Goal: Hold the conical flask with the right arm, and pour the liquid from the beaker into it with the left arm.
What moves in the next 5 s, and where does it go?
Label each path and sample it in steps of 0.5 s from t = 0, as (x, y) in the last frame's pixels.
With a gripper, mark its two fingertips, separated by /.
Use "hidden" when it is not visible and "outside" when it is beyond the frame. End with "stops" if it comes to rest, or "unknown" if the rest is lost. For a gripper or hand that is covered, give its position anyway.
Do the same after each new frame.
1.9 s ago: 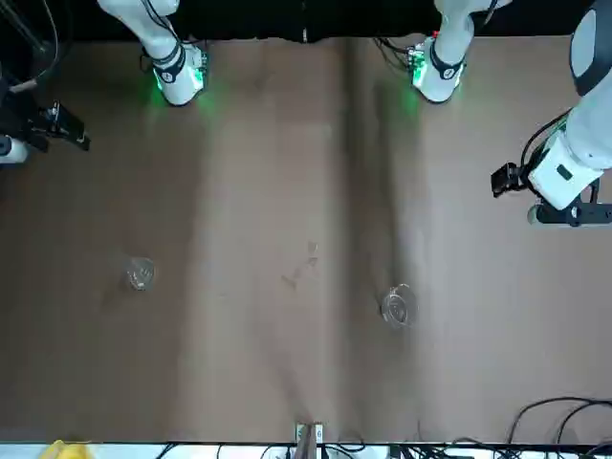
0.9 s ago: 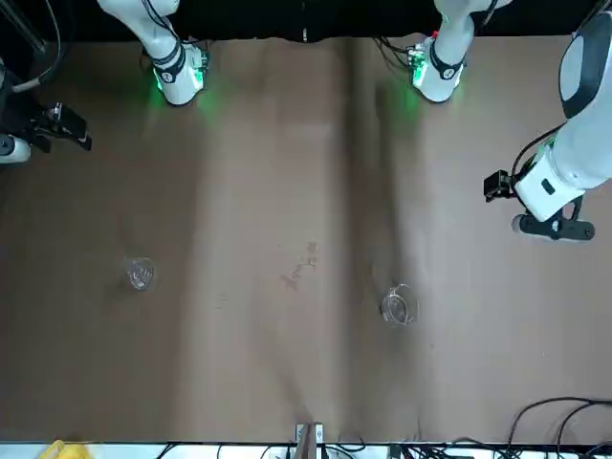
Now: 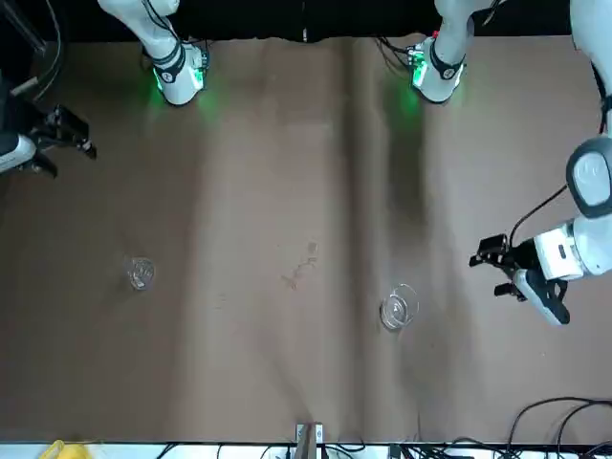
left gripper: (95, 157)/(56, 175) (91, 186)/(59, 213) (86, 216)/(63, 250) (86, 239)/(68, 280) (98, 238)/(85, 278) (111, 238)/(102, 276) (121, 237)/(115, 275) (127, 238)/(122, 274) (132, 240)/(128, 272) (134, 243)/(131, 268) (134, 249)/(131, 267)
right gripper: (470, 263)/(494, 292) (460, 274)/(480, 307) (451, 285)/(466, 322) (442, 293)/(452, 334) (431, 292)/(439, 333) (420, 291)/(426, 332) (412, 290)/(416, 331) (406, 288)/(410, 328) (403, 289)/(406, 329) (401, 293)/(405, 332) (400, 295)/(404, 334)

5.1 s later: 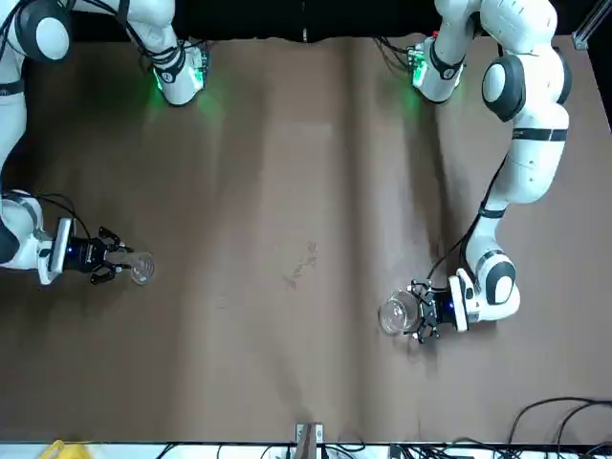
glass conical flask: (136, 265) (139, 267) (154, 273) (185, 285) (228, 287) (272, 265) (308, 247) (313, 255) (314, 271) (315, 275) (317, 276)
glass beaker: (398, 313) (396, 313) (395, 313) (397, 314) (408, 321) (404, 321) (383, 323) (375, 318) (373, 305) (364, 299) (352, 299)
left gripper: (133, 251)/(131, 267) (135, 251)/(133, 269) (150, 257)/(148, 275) (183, 269)/(181, 287) (230, 273)/(228, 292) (280, 251)/(276, 269) (319, 234)/(315, 253) (327, 247)/(321, 265) (328, 263)/(321, 280) stops
right gripper: (400, 295)/(404, 334) (395, 294)/(399, 334) (395, 294)/(398, 334) (396, 294)/(400, 335) (404, 302)/(410, 343) (398, 301)/(404, 346) (384, 301)/(385, 347) (377, 296)/(377, 342) (375, 286)/(375, 332) (367, 280)/(365, 324) (356, 280)/(353, 325)

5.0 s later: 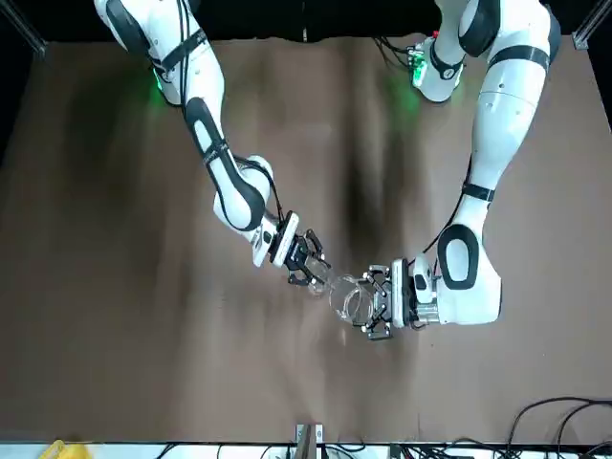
glass beaker: (352, 299) (351, 298) (349, 296) (346, 296) stops
right gripper: (356, 280)/(353, 325) (353, 279)/(351, 324) (349, 277)/(347, 320) (347, 277)/(343, 320) (345, 279)/(341, 320) (345, 277)/(341, 317) (344, 276)/(340, 314) (343, 273)/(338, 311) stops

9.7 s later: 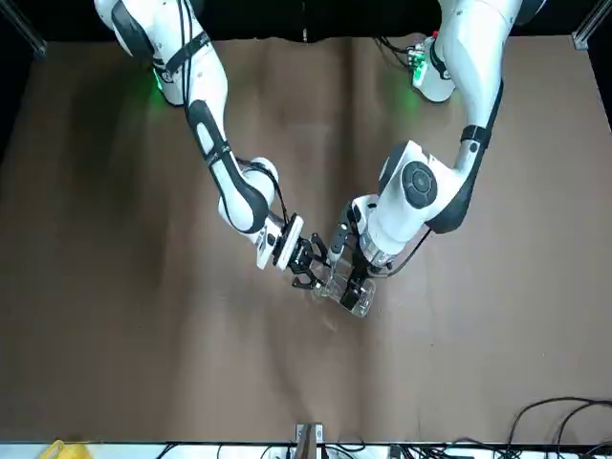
glass conical flask: (320, 281) (320, 281) (320, 281) (320, 281) (305, 298) (277, 320) (269, 323) (263, 324) (257, 326) (247, 329) (222, 330)
glass beaker: (349, 288) (348, 288) (345, 284) (341, 279) (343, 285) (354, 294) (373, 305) (380, 302) (386, 300) stops
left gripper: (334, 270)/(327, 287) (334, 270)/(327, 287) (334, 270)/(327, 287) (333, 270)/(327, 287) (317, 290)/(308, 307) (287, 318)/(277, 334) (279, 320)/(270, 336) (272, 319)/(264, 336) (264, 317)/(256, 334) (248, 316)/(243, 333) (219, 316)/(214, 333)
right gripper: (351, 271)/(343, 305) (350, 271)/(343, 304) (347, 266)/(340, 301) (343, 261)/(338, 297) (344, 264)/(344, 309) (356, 273)/(359, 321) (370, 284)/(376, 329) (378, 281)/(382, 324) (385, 278)/(388, 319) (385, 276)/(389, 317) (389, 278)/(393, 318)

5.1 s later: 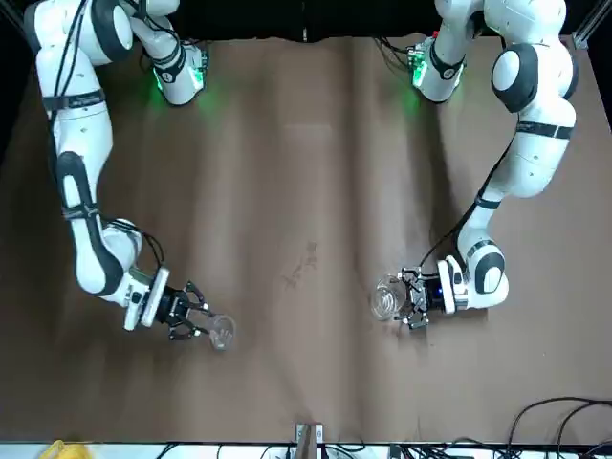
glass conical flask: (218, 330) (182, 320) (152, 307) (131, 295) (128, 290) stops
left gripper: (214, 316)/(209, 333) (177, 308)/(174, 325) (147, 295)/(144, 312) (124, 283)/(122, 300) (122, 276)/(118, 296) (118, 269)/(112, 299) (103, 263)/(97, 300) (88, 257)/(81, 300) (86, 242)/(71, 286) (90, 224)/(68, 261) (89, 217)/(61, 243)
right gripper: (390, 278)/(394, 318) (399, 285)/(405, 326) (432, 284)/(438, 327) (465, 279)/(477, 319) (488, 263)/(513, 292) (492, 245)/(526, 262) (495, 229)/(531, 238) (498, 212)/(536, 213) (501, 208)/(539, 206) (506, 208)/(546, 205) (513, 199)/(555, 195)

